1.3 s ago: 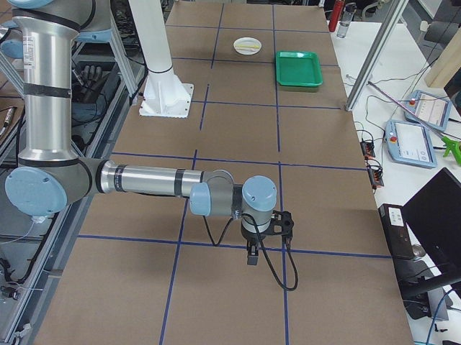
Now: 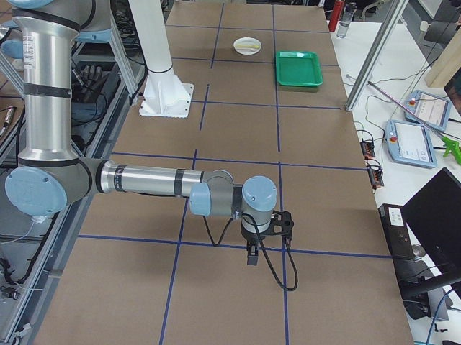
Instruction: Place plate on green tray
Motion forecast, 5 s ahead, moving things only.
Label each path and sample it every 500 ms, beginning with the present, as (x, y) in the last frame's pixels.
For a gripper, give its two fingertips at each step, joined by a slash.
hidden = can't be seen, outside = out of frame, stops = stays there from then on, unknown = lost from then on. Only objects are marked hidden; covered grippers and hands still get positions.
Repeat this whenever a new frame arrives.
white plate with yellow utensils: (247, 46) (247, 46) (247, 46) (247, 46) (247, 46) (247, 46) (257, 42) (274, 42) (289, 53) (295, 65) (297, 71)
right gripper: outside outside outside (254, 34)/(254, 31) (252, 37)/(252, 35) (249, 40)/(249, 39) (256, 37)/(256, 35) (270, 36)/(269, 35) (283, 46)/(282, 44) (288, 56)/(287, 54) (290, 62)/(289, 59)

